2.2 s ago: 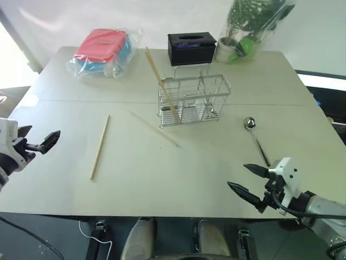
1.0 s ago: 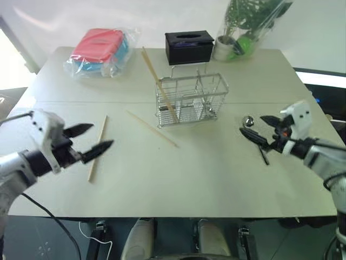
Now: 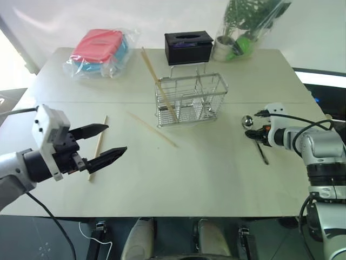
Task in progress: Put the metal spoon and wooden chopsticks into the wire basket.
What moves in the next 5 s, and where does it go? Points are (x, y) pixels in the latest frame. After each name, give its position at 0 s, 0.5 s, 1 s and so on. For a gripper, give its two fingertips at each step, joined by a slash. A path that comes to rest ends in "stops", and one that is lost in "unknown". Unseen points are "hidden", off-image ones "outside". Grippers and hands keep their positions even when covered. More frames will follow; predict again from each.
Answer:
metal spoon: (256, 139) (263, 118) (260, 65) (221, 40) (208, 56) (198, 75) (194, 89) (198, 89) (203, 89) (202, 90) (205, 90)
wooden chopstick: (99, 148) (97, 149) (95, 150) (93, 150) (90, 152) (89, 153) (89, 153) (92, 151) (95, 149) (95, 149) (94, 126)
wooden chopstick: (153, 129) (152, 129) (149, 129) (148, 129) (145, 130) (143, 130) (143, 130) (147, 129) (150, 129) (149, 129) (152, 128)
left gripper: (109, 126)/(127, 147) (106, 118)/(125, 139) (99, 105)/(119, 125) (97, 97)/(118, 117) (94, 96)/(116, 116) (90, 94)/(112, 114) (83, 96)/(106, 114) (72, 108)/(96, 119) (75, 121)/(96, 123) (95, 121)/(107, 121) (103, 119)/(108, 119)
right gripper: (258, 131)/(245, 133) (262, 112)/(258, 114) (263, 55)/(258, 58) (226, 26)/(221, 28) (212, 43)/(206, 46) (211, 50)/(199, 54) (224, 57)/(209, 69) (223, 90)/(215, 112) (219, 112)/(210, 132) stops

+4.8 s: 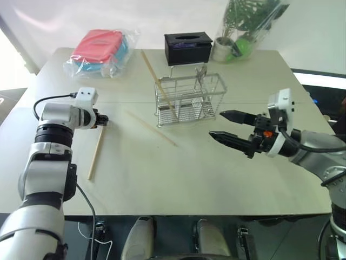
wooden chopstick: (98, 147) (88, 93) (78, 39) (119, 51) (147, 69) (168, 83) (177, 87) stops
wooden chopstick: (152, 128) (152, 128) (152, 128) (152, 128) (152, 128) (152, 128) (152, 128) (152, 128) (151, 128) (148, 128) (137, 133)
left gripper: (103, 119)/(108, 119) outside outside outside outside (154, 14)/(175, 15) outside (102, 80)/(123, 77) (125, 109)/(140, 103) (129, 115)/(137, 110) (123, 114)/(127, 112)

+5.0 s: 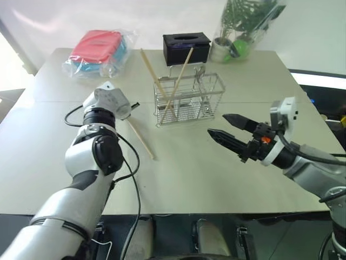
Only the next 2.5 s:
wooden chopstick: (137, 133) (100, 78) (136, 8) (163, 41) (168, 63) (166, 74)
left gripper: (123, 114)/(127, 112) (74, 73)/(78, 71) outside outside (155, 13)/(169, 14) (129, 2)/(155, 7)
right gripper: (222, 115)/(207, 129) (228, 121)/(214, 135) (234, 128)/(219, 143) (237, 126)/(221, 139) (237, 119)/(220, 132) (238, 114)/(222, 127)

